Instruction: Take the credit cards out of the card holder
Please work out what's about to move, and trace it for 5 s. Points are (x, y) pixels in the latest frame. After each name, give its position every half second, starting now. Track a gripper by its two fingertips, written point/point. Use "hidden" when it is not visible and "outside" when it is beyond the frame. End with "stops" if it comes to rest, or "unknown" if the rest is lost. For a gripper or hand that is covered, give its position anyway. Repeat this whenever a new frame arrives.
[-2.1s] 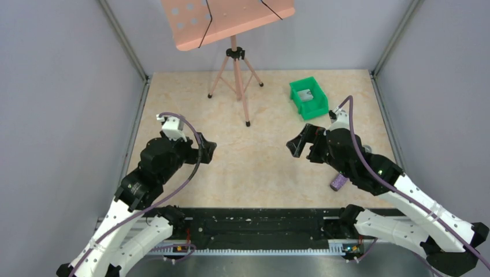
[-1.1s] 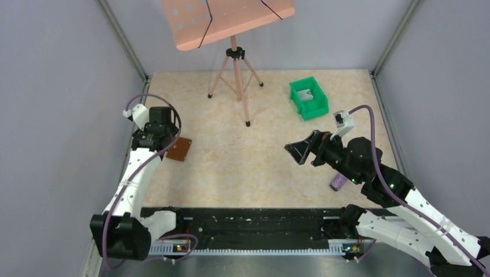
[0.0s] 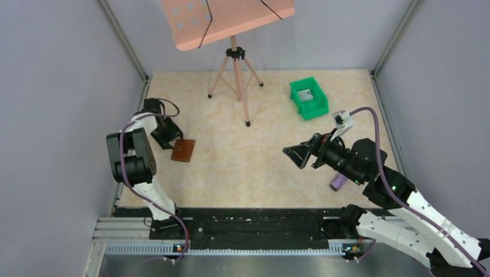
brown leather card holder: (183, 150) (207, 166) (222, 176) (227, 181) (234, 182) (237, 184) (239, 184) (242, 183) stops
robot's left gripper: (173, 147)/(182, 139) (192, 160)/(198, 155) (216, 175)/(224, 170) (214, 182)/(222, 178) (223, 185)/(228, 183) (227, 189)/(231, 186) (229, 189)/(232, 187) (226, 183)/(235, 178) (232, 183)/(240, 179) (235, 186)/(242, 183) (239, 185)/(241, 184)
robot's right gripper: (283, 149)/(299, 144) (282, 149)/(298, 146) (283, 159)/(298, 159) (270, 176)/(278, 178) (248, 183)/(256, 184) (242, 182)/(250, 184) (241, 183)/(243, 184) (246, 183)/(246, 183) stops

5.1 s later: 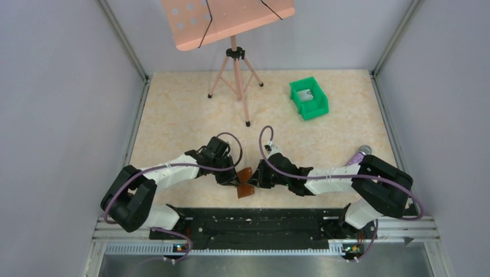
robot's left gripper: (239, 184)/(240, 184) (239, 182)/(239, 182) (234, 183)/(234, 183) (237, 188)/(237, 188) (238, 187)/(238, 187) (237, 187)/(237, 187) (235, 188)/(235, 188) stops
robot's right gripper: (248, 182)/(248, 182) (251, 181)/(251, 181) (256, 180)/(256, 180) (257, 176)/(267, 176) (243, 188)/(259, 183) (246, 188)/(262, 182) (248, 188)/(262, 183) (264, 179)/(274, 177) (281, 181)/(289, 180) (259, 177)/(264, 176) (238, 188)/(253, 184)

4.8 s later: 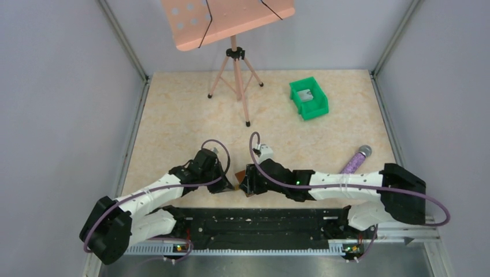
brown leather card holder: (248, 182) (247, 182) (248, 182) (250, 180) (255, 180) (261, 183) (263, 184) stops
robot's left gripper: (233, 188)/(233, 188) (233, 188)/(233, 188) (233, 187)/(233, 187) (233, 187)/(233, 187) (230, 186)/(230, 186) (228, 186)/(231, 185) (233, 182)/(244, 177) (241, 182)/(250, 179) (248, 181)/(251, 180) stops
robot's right gripper: (240, 186)/(247, 184) (241, 190)/(259, 183) (248, 187)/(259, 183) (254, 181)/(259, 180) (270, 174)/(270, 174) (281, 185)/(281, 185) (282, 186)/(282, 186) (283, 187)/(283, 187) (283, 187)/(283, 187) (276, 182)/(282, 182) (257, 182)/(270, 181)

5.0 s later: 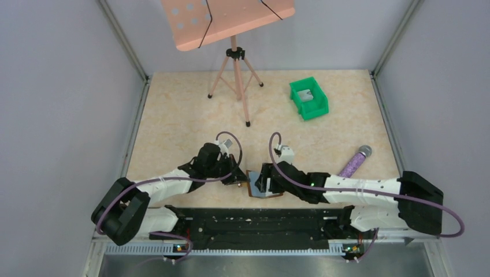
robot's left gripper: (249, 180)/(249, 180) (248, 181)/(248, 181) (247, 182)/(247, 182) (246, 183)/(246, 183) (245, 184)/(245, 184) (243, 185)/(244, 185) (241, 176)/(245, 175) (251, 174)/(254, 172) (253, 185)/(257, 184) (255, 186)/(259, 185) (251, 186)/(255, 185)
robot's right gripper: (257, 183)/(271, 182) (252, 186)/(266, 184) (257, 185)/(265, 184) (262, 184)/(267, 184) (271, 187)/(277, 186) (273, 186)/(279, 185) (266, 182)/(269, 181) (264, 181)/(266, 181) (272, 188)/(273, 189) (274, 190)/(275, 190) (266, 181)/(267, 181)

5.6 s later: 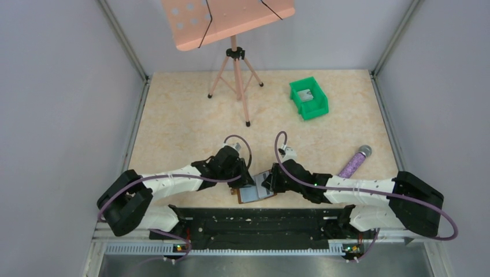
robot's right gripper: (263, 183)/(264, 183) (264, 184)/(265, 184) (268, 190)/(269, 190) (269, 190)/(269, 190) (269, 190)/(270, 190) (270, 191)/(271, 191) (270, 189)/(271, 189) (270, 189)/(271, 189) (270, 189)/(271, 189) (273, 186)/(276, 186) (267, 186)/(268, 186)

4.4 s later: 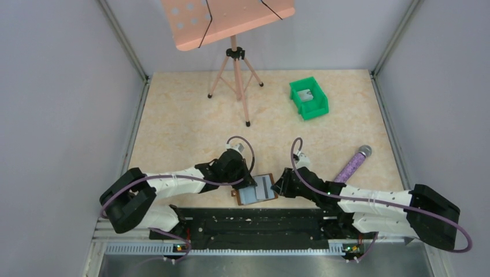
grey credit card with black stripe: (262, 187) (261, 189) (257, 188) (249, 187) (243, 183) (244, 175) (248, 174) (252, 164) (257, 154) (267, 159) (270, 159)
robot's left gripper: (256, 184)/(256, 184) (257, 185)/(257, 185) (251, 185)/(251, 185) (244, 184)/(244, 184) (239, 178)/(239, 178) (240, 171)/(240, 171) (242, 169)/(242, 169) (242, 171)/(242, 171) (236, 164)/(245, 158) (242, 161)/(251, 161) (257, 160)/(263, 161)
robot's right gripper: (272, 187)/(275, 187) (267, 186)/(268, 186) (266, 185)/(267, 185) (267, 185)/(268, 185) (263, 173)/(265, 172) (261, 177)/(265, 167) (261, 181)/(264, 169) (257, 176)/(257, 176) (265, 160)/(265, 160) (273, 164)/(273, 164) (279, 165)/(279, 165)

